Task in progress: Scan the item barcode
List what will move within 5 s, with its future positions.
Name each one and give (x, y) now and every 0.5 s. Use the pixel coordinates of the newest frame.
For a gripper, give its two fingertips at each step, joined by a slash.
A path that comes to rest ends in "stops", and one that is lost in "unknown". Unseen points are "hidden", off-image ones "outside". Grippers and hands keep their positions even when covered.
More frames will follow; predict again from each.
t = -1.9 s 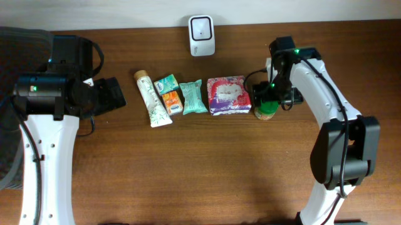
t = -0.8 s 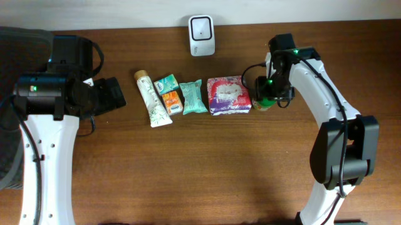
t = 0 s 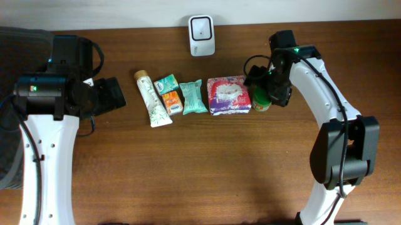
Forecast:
green-lidded jar: (262, 99) (263, 99) (263, 101) (265, 94) hidden (202, 6) (245, 21) (316, 47) (359, 70) (385, 92) (385, 91)
right gripper: (247, 83)/(281, 103) (252, 82)/(284, 107) (253, 91)/(279, 107) (255, 90)/(277, 98) (234, 39)/(245, 50) (205, 11)/(216, 15) (237, 23)/(254, 26) (307, 43)/(324, 54) (345, 51)/(365, 69) (361, 51)/(387, 76) (281, 65)/(312, 79)

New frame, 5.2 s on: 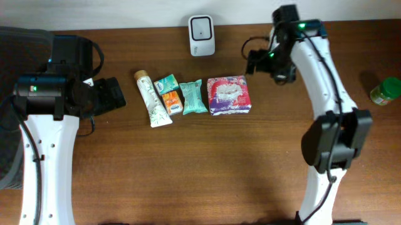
purple and red packet: (229, 96) (229, 96) (229, 96) (216, 91) (200, 76) (190, 77) (258, 85) (259, 84) (247, 90) (236, 95) (233, 104)
right gripper: (249, 71)/(282, 81) (243, 83)/(260, 90) (237, 96)/(238, 99) (227, 90)/(228, 93) (215, 75)/(216, 78) (206, 74)/(207, 77) (252, 86)/(256, 89) (227, 111)/(247, 112) (233, 86)/(246, 89) (240, 62)/(245, 66) (245, 85)/(256, 87)

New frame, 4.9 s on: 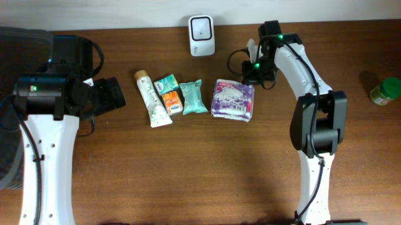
purple and red packet: (232, 100) (233, 115) (235, 109) (240, 87) (235, 92) (229, 84) (207, 52) (194, 38) (196, 42) (232, 60) (267, 79)
teal wipes pouch: (193, 97) (193, 97) (194, 94) (196, 82) stops
right gripper: (243, 80)/(247, 83) (251, 102)/(276, 102) (245, 106)/(246, 109) (250, 86)/(255, 89) (243, 88)/(261, 92) (238, 83)/(240, 86) (219, 50)/(220, 54) (206, 37)/(207, 41) (208, 42)/(209, 46) (242, 56)/(250, 60) (275, 70)/(291, 75)

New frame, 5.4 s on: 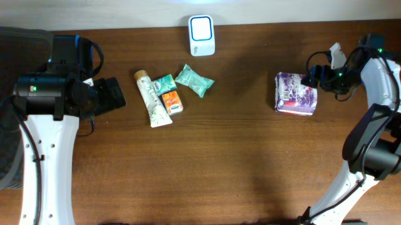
purple and red packet: (296, 94) (292, 93) (279, 94) (243, 101) (235, 103) (235, 102) (235, 102) (224, 46) (206, 21) (280, 40) (345, 71)
right gripper: (302, 81)/(323, 87) (298, 88)/(303, 92) (268, 91)/(272, 94) (213, 101)/(232, 97) (211, 103)/(227, 99) (223, 101)/(232, 101) (235, 100)/(238, 103) (230, 47)/(231, 51) (213, 27)/(214, 31) (289, 41)/(290, 45) (345, 49)/(372, 76)

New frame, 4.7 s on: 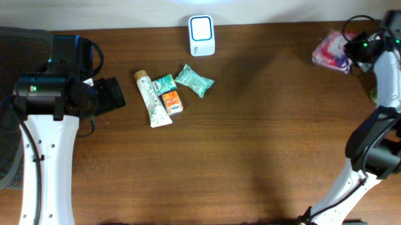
purple and red packet: (334, 52) (345, 71) stops
teal wipes pouch: (194, 81) (194, 81) (194, 81) (198, 85) (212, 106) (226, 127) (227, 126) (225, 118) (219, 100) (219, 100) (204, 98)
right gripper: (345, 47)/(347, 52) (313, 53)/(334, 78) (233, 65)/(241, 83) (195, 77)/(201, 88) (209, 99)/(224, 101) (222, 114)/(247, 111) (223, 122)/(244, 118) (219, 119)/(242, 113) (215, 96)/(217, 100) (216, 91)/(241, 102) (206, 101)/(208, 104)

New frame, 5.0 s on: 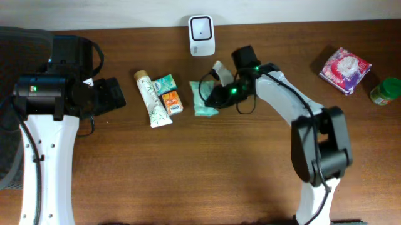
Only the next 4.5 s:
teal wipes pouch: (204, 98) (201, 88) (216, 108) (216, 108) (216, 108) (211, 97) (202, 76) (209, 75) (224, 91) (217, 95)
right gripper: (206, 101)/(208, 104) (201, 93)/(204, 97) (213, 105)/(229, 123) (230, 94)/(256, 120) (228, 102)/(248, 122) (214, 100)/(226, 112) (212, 82)/(215, 85) (218, 79)/(220, 83) (230, 95)/(232, 99) (224, 99)/(226, 103)

